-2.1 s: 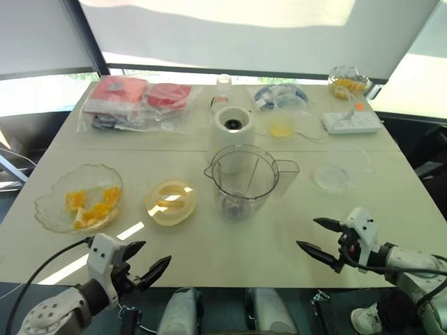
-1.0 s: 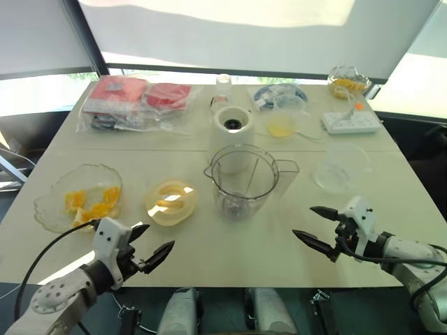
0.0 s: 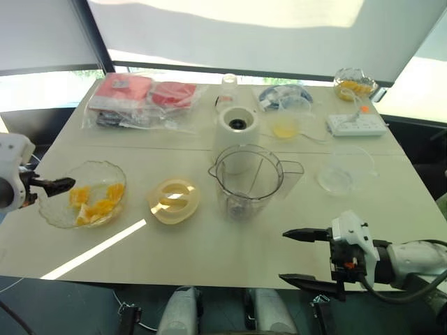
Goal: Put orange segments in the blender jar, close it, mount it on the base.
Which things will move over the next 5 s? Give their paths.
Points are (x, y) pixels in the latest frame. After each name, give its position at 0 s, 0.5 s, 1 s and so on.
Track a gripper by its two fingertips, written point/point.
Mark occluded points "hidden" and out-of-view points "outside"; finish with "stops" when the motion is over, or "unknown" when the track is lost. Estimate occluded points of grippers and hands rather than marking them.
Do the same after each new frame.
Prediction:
left gripper: (74, 180)/(75, 183) (84, 189)/(85, 193) (92, 192)/(95, 197) (88, 194)/(95, 201) (72, 190)/(79, 198) (79, 192)/(83, 199) (85, 197)/(92, 204) (81, 199)/(94, 208) (79, 200)/(88, 207) (77, 200)/(81, 206) (83, 201)/(86, 206)
right gripper: (282, 234)/(278, 276) (280, 234)/(275, 275) (280, 235)/(273, 274) (278, 231)/(270, 268) (278, 231)/(270, 267) (279, 229)/(270, 265) (280, 225)/(270, 260) (281, 221)/(270, 255) (275, 222)/(265, 256) (270, 222)/(259, 257) (269, 222)/(258, 256)

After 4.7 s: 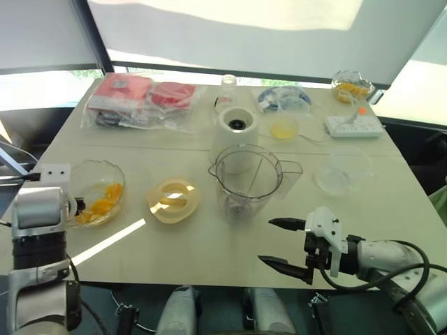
orange segment: hidden hidden (87, 191) (85, 190) (90, 186) (95, 181) (97, 180) (96, 181) (99, 180) (104, 179) hidden
scalloped glass bowl: (82, 195) (81, 196) (82, 196) (80, 196) (78, 196) (77, 196) (78, 195) (78, 195) (81, 191) (86, 186) (88, 186)
left gripper: (82, 202)/(85, 207) (84, 200)/(87, 206) (83, 197)/(92, 208) (82, 196)/(89, 204) (87, 191)/(90, 196) (93, 186)/(96, 190) (91, 185)/(93, 189) (89, 186)/(91, 189) (94, 182)/(97, 187) (103, 178)/(107, 185) (104, 176)/(107, 188)
right gripper: (268, 221)/(258, 256) (270, 222)/(258, 256) (270, 222)/(258, 255) (271, 221)/(259, 255) (271, 221)/(259, 255) (273, 221)/(261, 256) (280, 220)/(268, 254) (280, 219)/(269, 252) (280, 216)/(267, 248) (282, 215)/(267, 246) (284, 214)/(269, 246)

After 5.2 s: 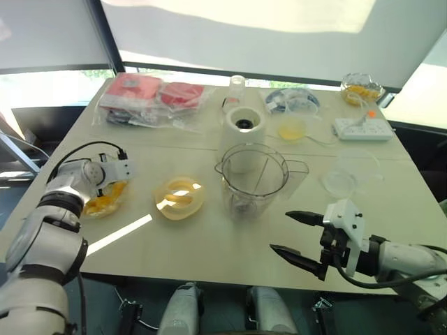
orange segment: hidden hidden hidden (105, 189) (110, 188) (115, 188) (108, 188) (157, 139) (226, 97) (266, 162) (247, 198)
scalloped glass bowl: (88, 186) (86, 186) (84, 187) (82, 187) (84, 187) (89, 187) (80, 193) (85, 190) (87, 189) (80, 191) (80, 191)
left gripper: (103, 174)/(105, 190) (107, 177)/(108, 191) (111, 182)/(113, 191) (115, 185)/(117, 191) (114, 186)/(117, 193) (122, 186)/(124, 191) (112, 184)/(116, 191) (164, 137)/(169, 144) (235, 98)/(240, 105) (272, 156)/(272, 172) (281, 105)/(285, 141)
right gripper: (285, 214)/(270, 245) (290, 211)/(277, 243) (297, 209)/(286, 241) (304, 208)/(294, 241) (303, 206)/(294, 242) (303, 205)/(292, 239) (300, 204)/(288, 238) (314, 201)/(300, 229) (332, 198)/(312, 219) (332, 200)/(307, 220) (339, 193)/(313, 211)

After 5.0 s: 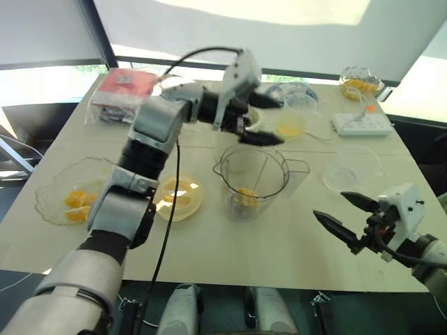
orange segment: (247, 198) (244, 197) (241, 197) (239, 197) stops
scalloped glass bowl: (80, 191) (79, 194) (75, 197) (73, 199) (71, 201) stops
clear plastic measuring cup: (351, 169) (346, 168) (342, 166) (342, 149) (344, 121) (348, 85) (337, 61) (312, 71) (292, 98) (279, 110) (275, 121)
yellow blender lid: (179, 198) (175, 198) (172, 199) (171, 200) stops
left gripper: (281, 105)/(285, 141) (215, 112)/(228, 146) (201, 120)/(216, 152) (195, 124)/(211, 155) (190, 130)/(207, 160) (189, 133)/(204, 163) (189, 133)/(204, 162) (191, 135)/(205, 165) stops
right gripper: (339, 193)/(313, 211) (377, 194)/(349, 193) (375, 174)/(357, 178) (374, 150)/(360, 155) (376, 115)/(366, 121) (383, 70)/(376, 74) (374, 42)/(368, 47) (352, 40)/(347, 45) (320, 61)/(314, 65) (304, 67)/(299, 71) (298, 75)/(293, 79)

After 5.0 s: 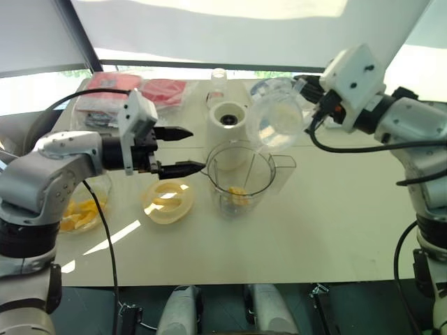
clear plastic measuring cup: (275, 121) (277, 120) (313, 115) (348, 109) (374, 112) (354, 151) (352, 154) (351, 157) (347, 155) (348, 155) (350, 157)
left gripper: (194, 134)/(207, 165) (194, 136)/(207, 167) (197, 133)/(209, 165) (200, 130)/(212, 163) (203, 128)/(214, 161) (200, 133)/(211, 165) (198, 135)/(210, 166) (199, 135)/(212, 166) (200, 136)/(213, 168) (201, 136)/(214, 168) (172, 132)/(186, 159)
right gripper: (298, 75)/(293, 79) (296, 72)/(292, 75) (338, 82)/(333, 86) (379, 92)/(373, 96) (409, 107)/(403, 111) (381, 147)/(375, 151) (377, 151)/(371, 156) (377, 156)/(367, 161) (374, 163)/(355, 170) (376, 169)/(354, 176) (395, 191)/(360, 187)

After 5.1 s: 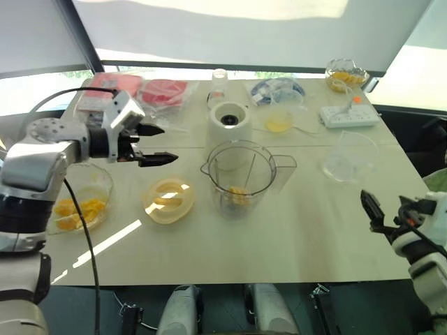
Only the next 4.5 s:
orange segment: (238, 196) (242, 196) (247, 198) (247, 198) (247, 198) (247, 198) (245, 198) (247, 198) (247, 199) (245, 202)
scalloped glass bowl: (70, 200) (74, 195) (79, 193) (80, 192) (80, 193) (82, 191) hidden (79, 192) (79, 193) (82, 198)
clear plastic measuring cup: (351, 157) (355, 159) (361, 162) (361, 163) (359, 163) (363, 164) (361, 162) (362, 163) (362, 163) (358, 166)
yellow blender lid: (169, 200) (172, 199) (177, 198) (176, 195) (184, 170) (240, 90) (283, 128) (265, 153) (255, 168) (251, 176)
left gripper: (165, 131)/(179, 157) (166, 179)/(174, 199) (176, 183)/(182, 202) (176, 185)/(179, 196) (185, 162)/(187, 169) (243, 79)/(244, 93) (288, 115)/(286, 130) (271, 142)/(268, 156) (261, 156)/(258, 170) (256, 164)/(254, 177)
right gripper: (400, 196)/(362, 190) (402, 234)/(372, 245) (369, 214)/(344, 237) (353, 210)/(328, 235) (346, 203)/(320, 226) (345, 187)/(318, 204) (333, 186)/(304, 200) (334, 185)/(304, 197) (333, 183)/(303, 194) (324, 180)/(295, 191)

